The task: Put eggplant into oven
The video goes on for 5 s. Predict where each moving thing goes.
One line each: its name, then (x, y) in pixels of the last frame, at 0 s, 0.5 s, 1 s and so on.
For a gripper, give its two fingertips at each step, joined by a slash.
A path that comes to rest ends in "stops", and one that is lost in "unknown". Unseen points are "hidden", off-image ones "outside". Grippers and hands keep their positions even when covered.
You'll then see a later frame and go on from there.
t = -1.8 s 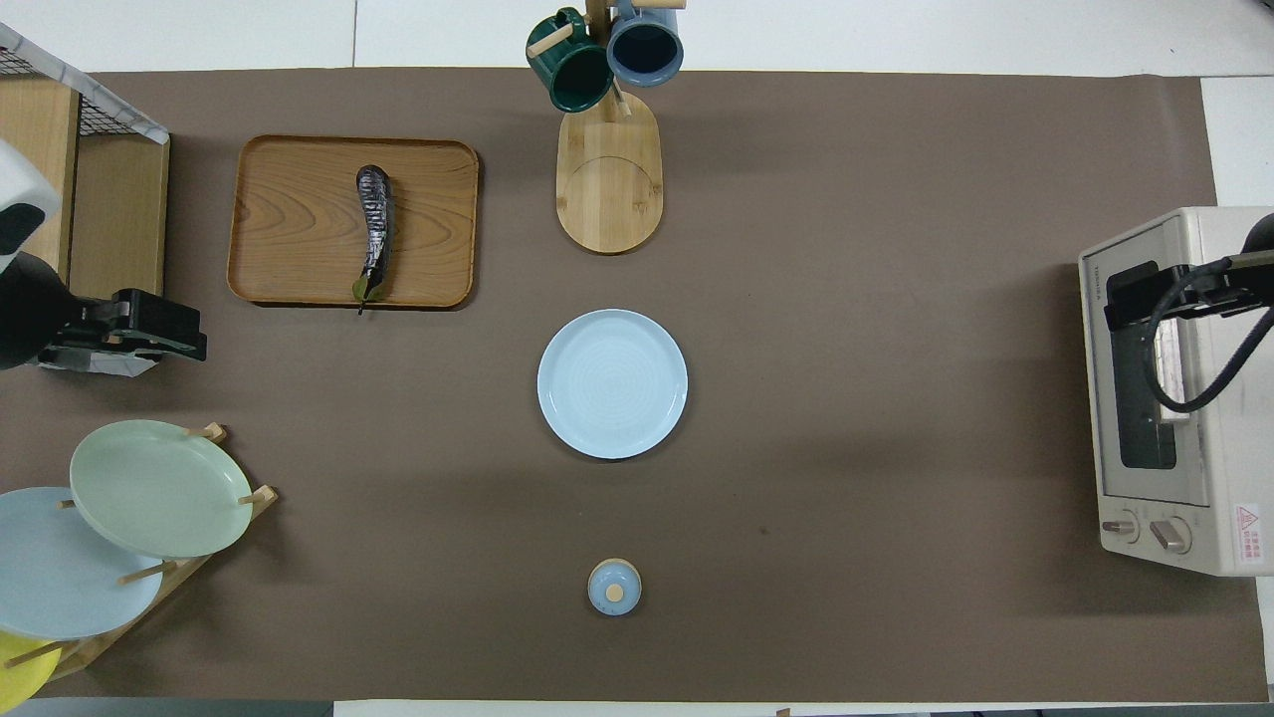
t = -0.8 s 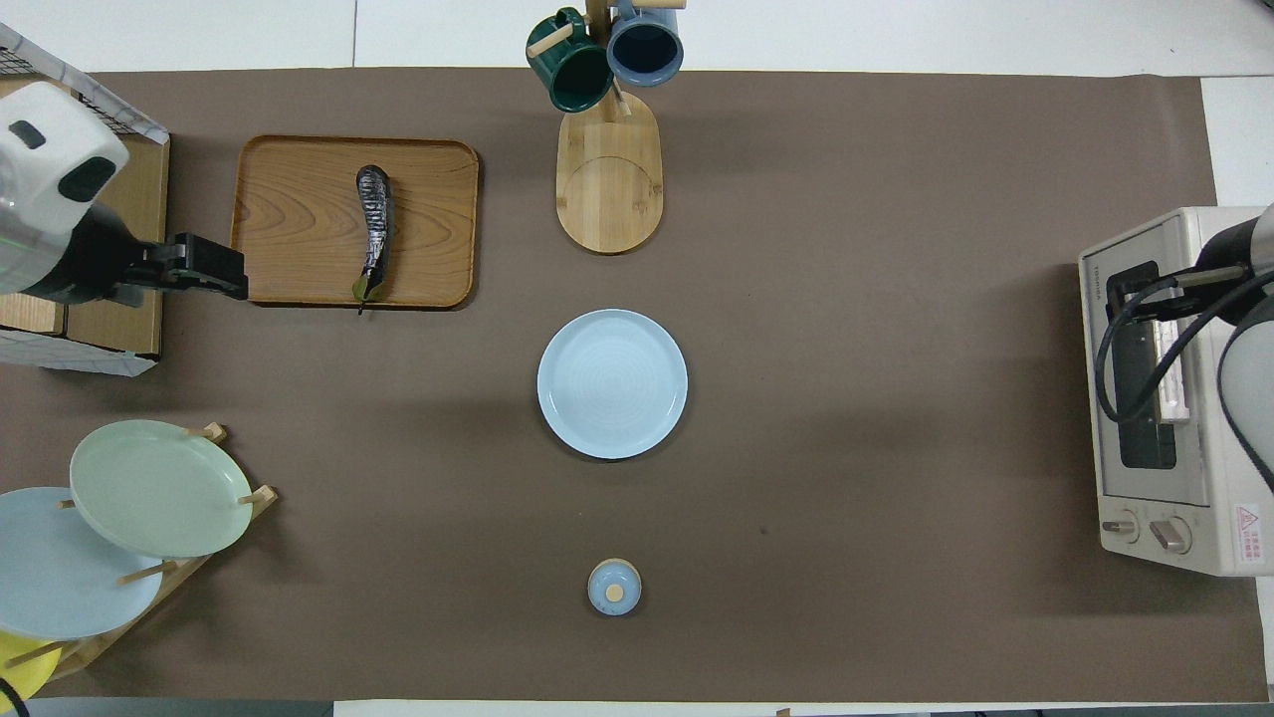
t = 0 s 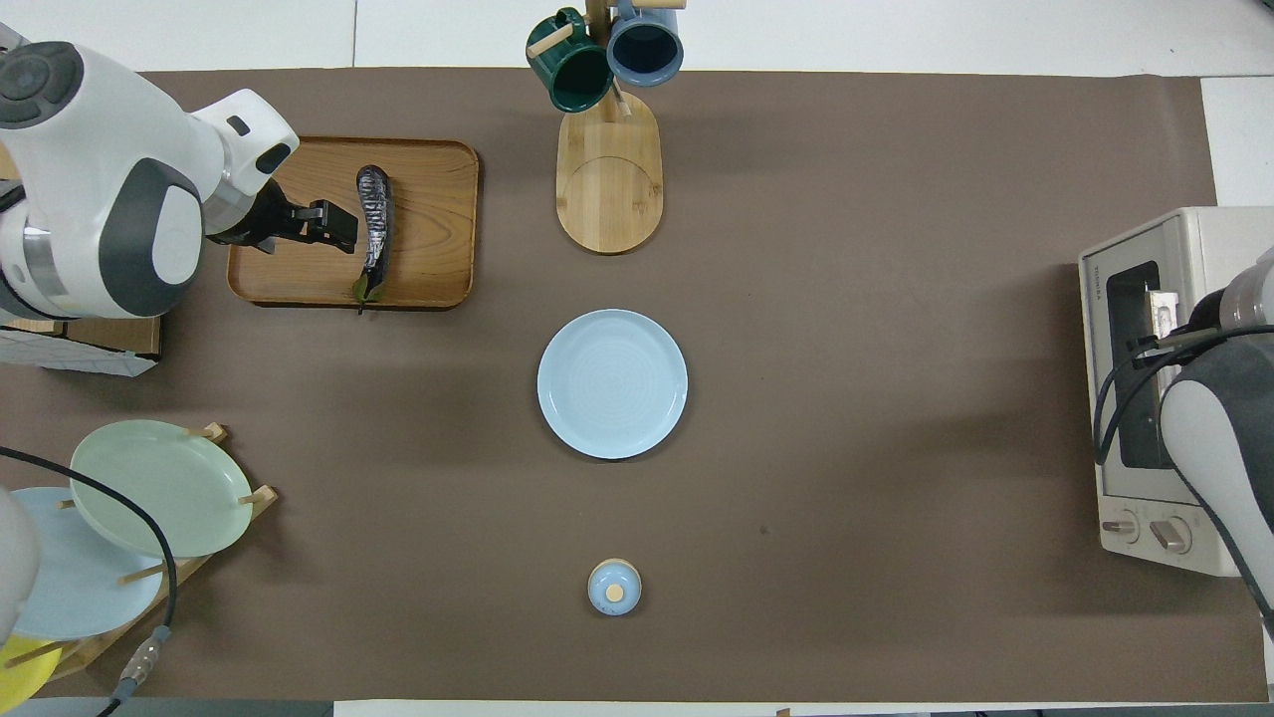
dark purple eggplant: (372, 235) (372, 235) (372, 235) (372, 235) (372, 232) (400, 250) (494, 316) (584, 374) (625, 387) stops
oven door with glass window: (1143, 363) (1141, 363) (1089, 366) (1043, 372) (1031, 374) stops
robot's left gripper: (346, 240)/(273, 241) (400, 238)/(333, 236) (401, 240)/(335, 235) (403, 246)/(342, 241) (383, 243)/(364, 241) (387, 246)/(367, 248) (529, 324)/(507, 326) (622, 390)/(602, 391) (625, 392)/(595, 393) (536, 323)/(459, 332) (310, 267)/(224, 276)
robot's right gripper: (1158, 355)/(1157, 356) (1149, 359)/(1148, 359) (1041, 362)/(1041, 362) (967, 357)/(966, 357) (947, 365)/(946, 365) (921, 353)/(906, 355) (918, 354)/(885, 360) (922, 353)/(865, 364) (921, 353)/(864, 364) (913, 356)/(854, 369) (743, 363)/(666, 383)

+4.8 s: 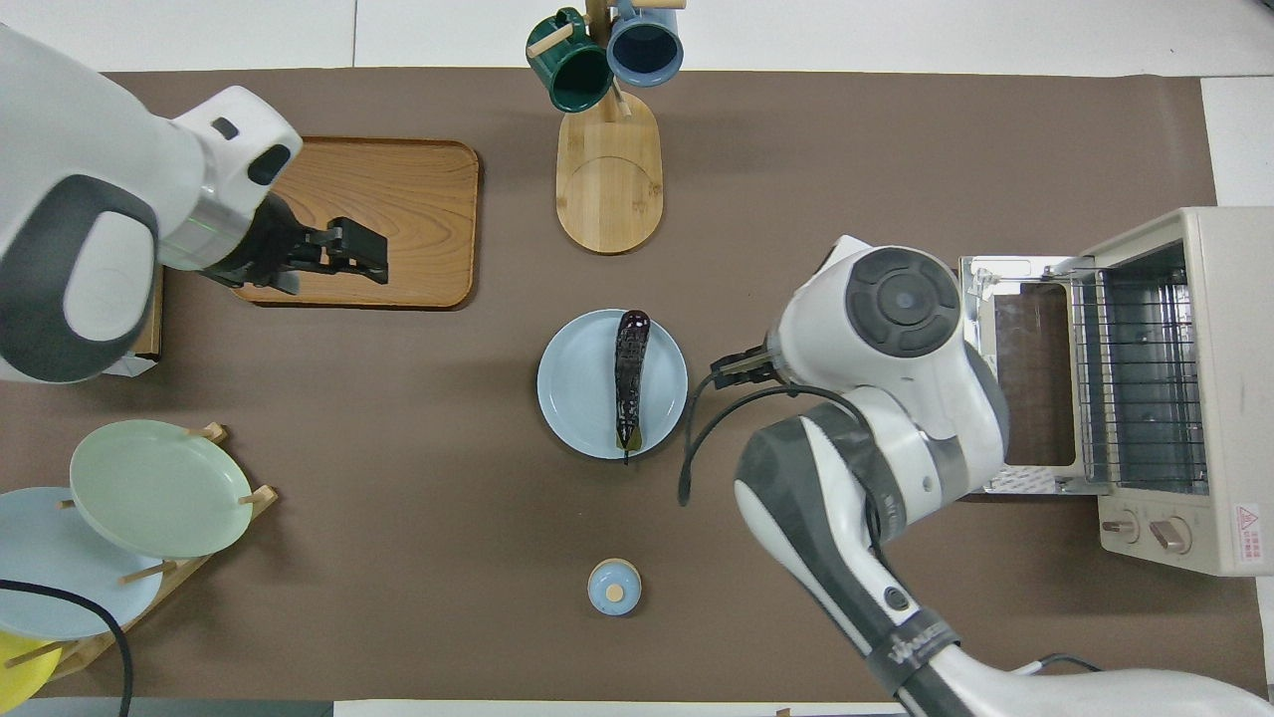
dark purple eggplant: (631, 382) hidden (631, 382) (634, 400) (674, 389) (822, 348) (989, 317) hidden hidden hidden hidden
light blue plate: (613, 382) (613, 382) (613, 382) (619, 397) (659, 384) (806, 348) (1018, 337) (1113, 358) (1116, 366) (1129, 364) hidden
robot's left gripper: (379, 270)/(297, 281) (244, 297)/(148, 304) (209, 335)/(105, 339) (219, 349)/(114, 351) (216, 353)/(110, 356) stops
robot's right gripper: (815, 353)/(740, 372) (613, 387)/(540, 408) (579, 402)/(534, 417) (561, 427)/(546, 432) (583, 414)/(581, 414) (729, 355)/(728, 356) (970, 347)/(969, 347) (1051, 382)/(1049, 383) (1054, 394)/(1052, 394) (1076, 396)/(1061, 402) (1025, 369)/(1010, 375)

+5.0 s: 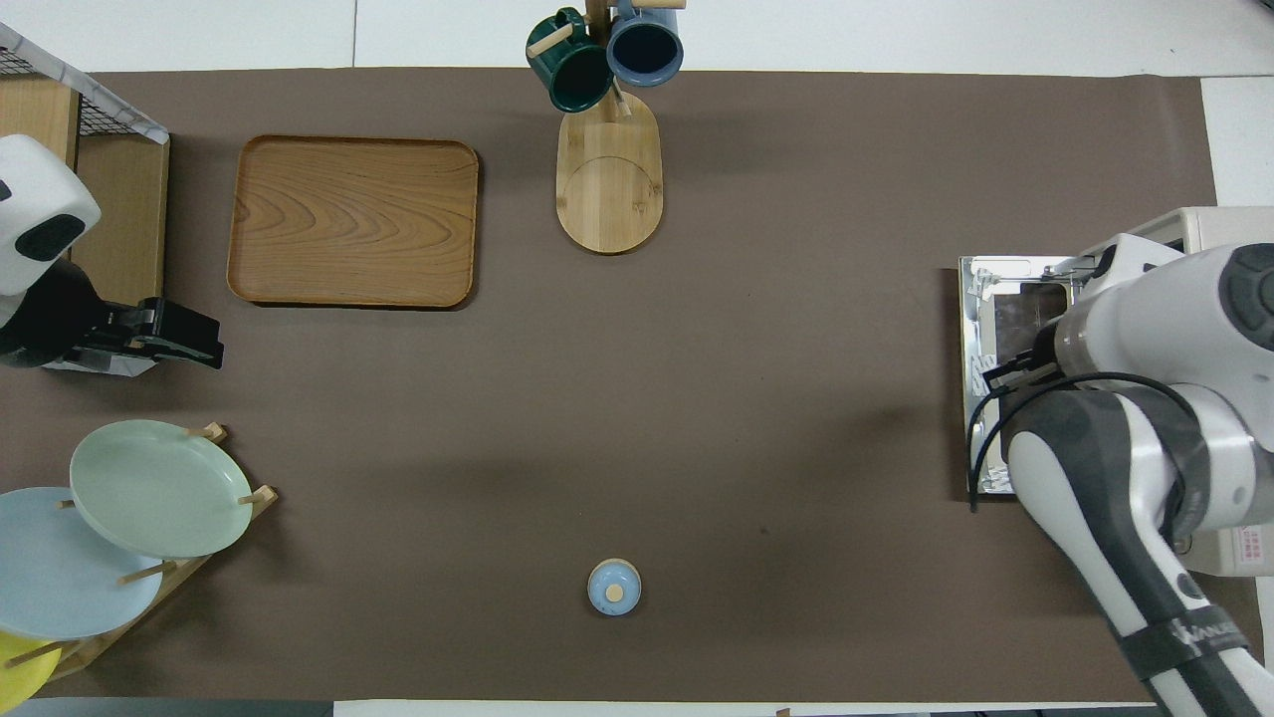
oven door with glass window: (1031, 374) (1031, 374) (1031, 374) (1033, 373) (1071, 368) (1112, 364) (1135, 363) stops
robot's right gripper: (1018, 368)/(1005, 373) (932, 360)/(931, 360) (949, 363)/(949, 363) (956, 361)/(955, 362) (1038, 332)/(1038, 332) (1121, 327)/(1120, 328) (1171, 360)/(1165, 363) (1197, 322)/(1150, 342) (1198, 307)/(1100, 338) (1200, 311)/(1103, 341) (1210, 318)/(1109, 346)

